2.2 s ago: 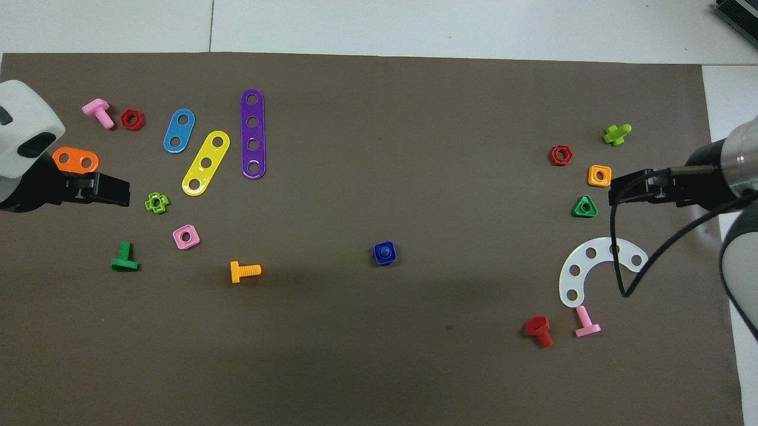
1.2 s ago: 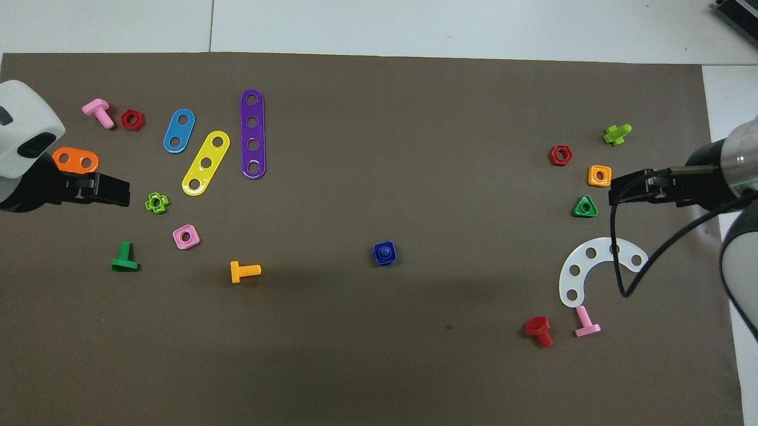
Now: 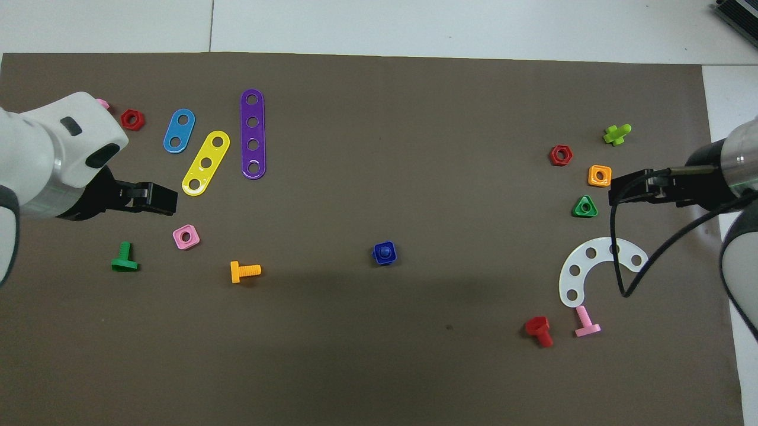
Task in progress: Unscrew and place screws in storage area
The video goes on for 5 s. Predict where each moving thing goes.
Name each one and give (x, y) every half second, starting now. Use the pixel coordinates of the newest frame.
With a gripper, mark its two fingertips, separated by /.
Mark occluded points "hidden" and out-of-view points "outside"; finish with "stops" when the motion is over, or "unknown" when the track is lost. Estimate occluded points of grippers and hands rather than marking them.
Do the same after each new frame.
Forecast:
robot's left gripper: (160, 205)/(97, 202) (216, 209)/(154, 212) (276, 212)/(218, 217) (321, 211)/(268, 216) (345, 208)/(294, 215) (364, 206)/(314, 215) (388, 208)/(344, 217) (399, 217)/(359, 226) (397, 232)/(362, 238) (396, 241)/(365, 247) (397, 243)/(368, 248)

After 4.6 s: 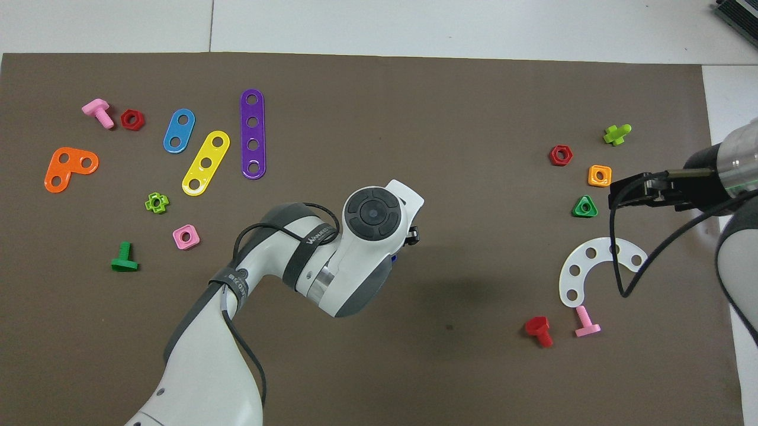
blue square nut: (385, 252) hidden hidden hidden hidden hidden hidden hidden (356, 225) (308, 214) (264, 212)
robot's left gripper: (397, 243)/(366, 248) (396, 243)/(368, 248) (395, 244)/(369, 248) (392, 245)/(372, 248) (391, 246)/(371, 249) (392, 245)/(371, 249) (392, 243)/(371, 247) (378, 226)/(357, 231) (355, 207)/(333, 211) (314, 206)/(292, 209) (267, 205)/(245, 207)
robot's right gripper: (676, 203)/(614, 201) (676, 203)/(614, 201) (676, 203)/(614, 201) (676, 203)/(614, 201) (675, 203)/(613, 201) (673, 203)/(611, 202) (662, 200)/(600, 200) (583, 208)/(526, 214) (502, 225)/(450, 230) (426, 234)/(381, 237) (401, 244)/(363, 250)

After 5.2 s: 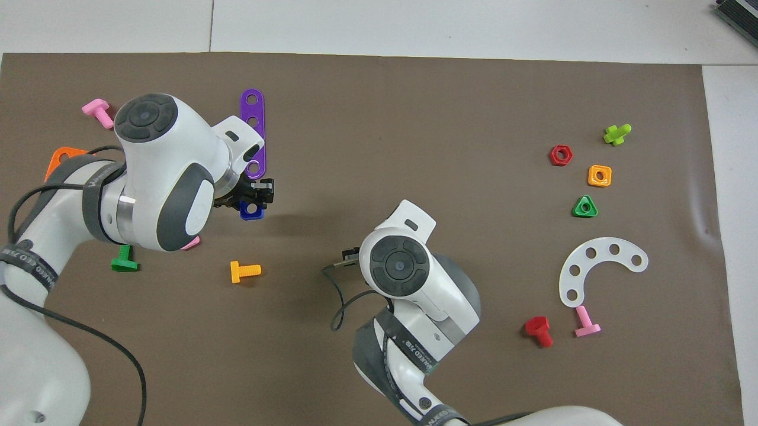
blue square nut: (251, 209) (232, 210) (236, 217) stops
robot's left gripper: (258, 200)/(237, 202) (239, 200)/(219, 201) (244, 209)/(224, 211) (247, 210)/(224, 212) (253, 209)/(212, 212) (233, 218)/(189, 220) (196, 221)/(152, 223) (168, 224)/(122, 226) (146, 230)/(97, 232) (121, 237)/(66, 241) (96, 231)/(34, 235)
robot's right gripper: (399, 245)/(363, 251) (399, 248)/(370, 252) (395, 251)/(378, 253) (397, 244)/(388, 245) (474, 211)/(465, 211) (536, 207)/(527, 206) (557, 209)/(548, 209) (571, 206)/(539, 203) (605, 189)/(557, 185) (653, 176)/(592, 172) (673, 181)/(607, 177)

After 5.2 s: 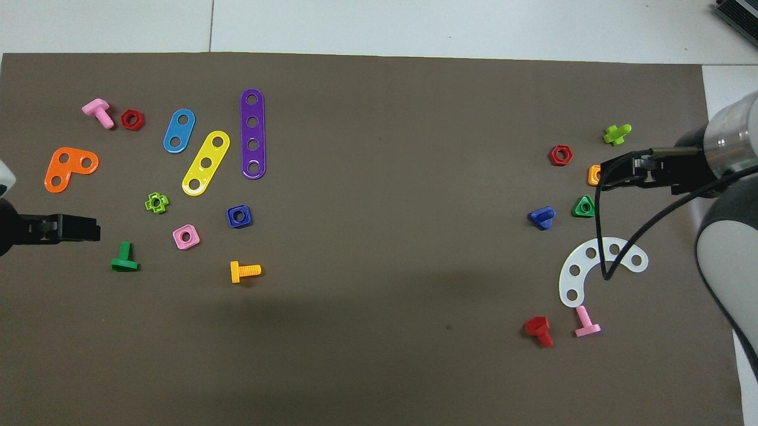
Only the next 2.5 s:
robot's left gripper: (87, 231)/(21, 236) (73, 228)/(1, 231) (69, 227)/outside (69, 227)/outside (67, 224)/outside (68, 194)/outside

